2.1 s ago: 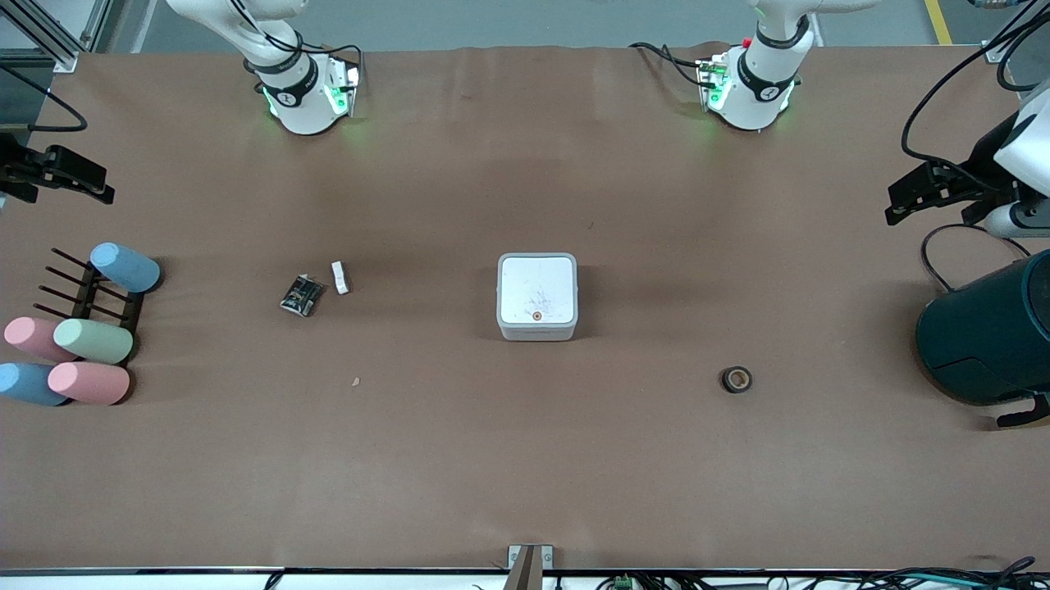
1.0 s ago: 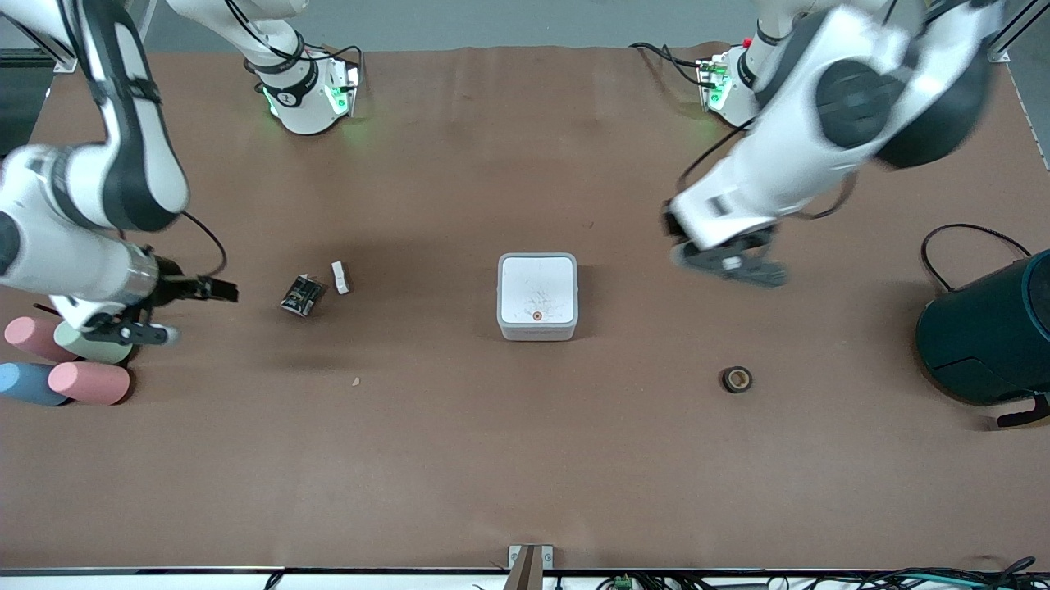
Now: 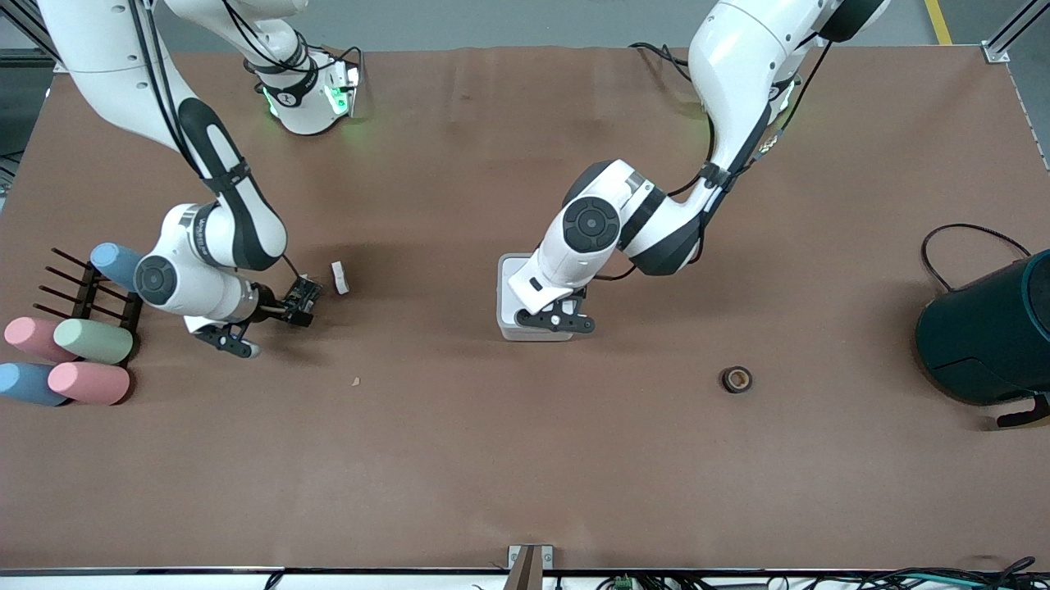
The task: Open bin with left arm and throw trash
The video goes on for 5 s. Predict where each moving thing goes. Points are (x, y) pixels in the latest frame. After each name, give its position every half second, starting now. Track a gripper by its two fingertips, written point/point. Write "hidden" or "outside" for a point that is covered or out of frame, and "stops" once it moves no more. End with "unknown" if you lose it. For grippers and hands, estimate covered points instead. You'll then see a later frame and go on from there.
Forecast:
black electronic part: (300, 295) (300, 295) (316, 293) (363, 288) (439, 286) (527, 285) (527, 288) (525, 295) stops
black tape roll: (737, 379) (737, 379) (737, 379) (737, 379) (737, 379) (737, 379) hidden hidden hidden hidden (555, 297)
robot's left gripper: (539, 298)/(539, 298) (577, 309)/(578, 309) (716, 344)/(737, 347) (713, 363)/(758, 373) (715, 372)/(759, 382) (721, 378)/(746, 384) (714, 375)/(740, 382) (655, 331)/(680, 334) (564, 288)/(588, 287) (548, 283)/(581, 281) (627, 324)/(679, 315)
robot's right gripper: (273, 304)/(308, 318) (288, 291)/(319, 302) (297, 291)/(309, 295) (320, 284)/(335, 289) (472, 302)/(487, 303) (511, 290)/(526, 291) (509, 287)/(534, 288) (500, 286)/(546, 291) (385, 296)/(432, 305) (283, 306)/(325, 303) (319, 282)/(358, 274)

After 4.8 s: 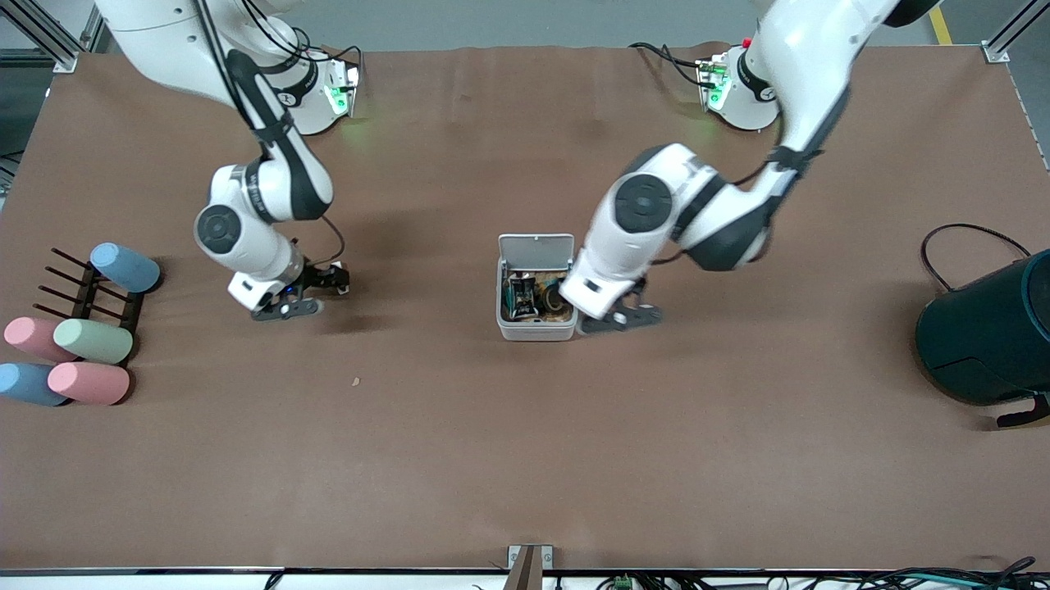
small white stick: (340, 277) hidden hidden hidden (346, 290) (430, 286) hidden hidden hidden hidden (541, 290)
robot's left gripper: (566, 304)/(614, 297) (710, 306)/(769, 301) (879, 216)/(951, 222) (874, 221)/(947, 227) (877, 222)/(949, 227) (879, 223)/(950, 228) (878, 223)/(950, 228) (879, 223)/(951, 228) (880, 223)/(951, 228) (881, 224)/(953, 229) (887, 230)/(958, 234)
robot's right gripper: (301, 294)/(341, 287) (334, 275)/(371, 265) (331, 281)/(368, 271) (335, 282)/(359, 275) (337, 287)/(345, 286) (424, 283)/(434, 284) (517, 300)/(527, 301) (527, 292)/(535, 293) (514, 285)/(521, 286) (501, 282)/(533, 287) (492, 276)/(525, 282)

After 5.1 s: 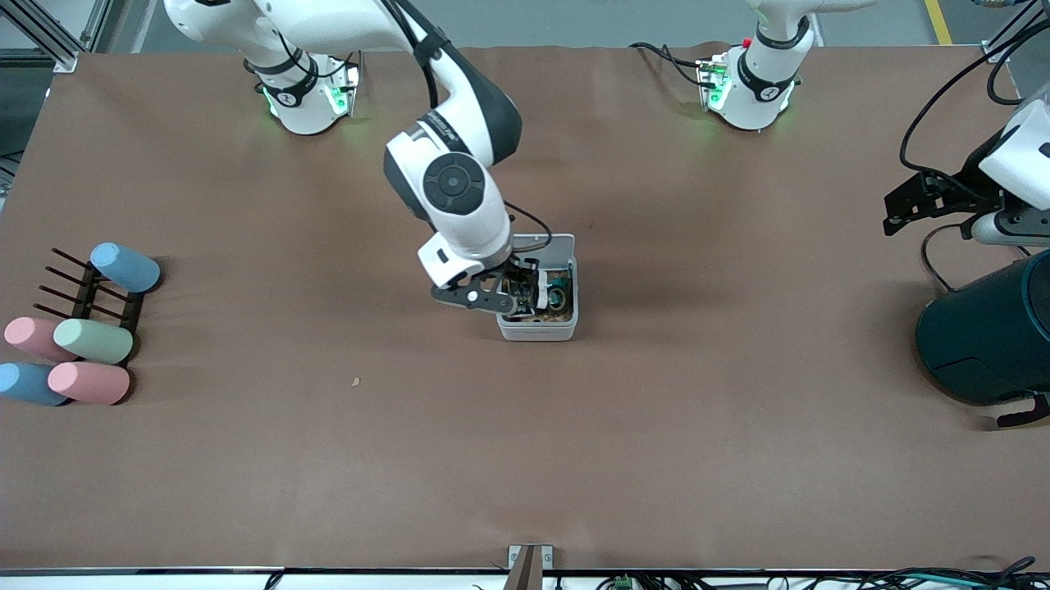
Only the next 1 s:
robot's right gripper: (485, 276)/(519, 282) (355, 265)/(393, 273) (121, 190)/(171, 196)

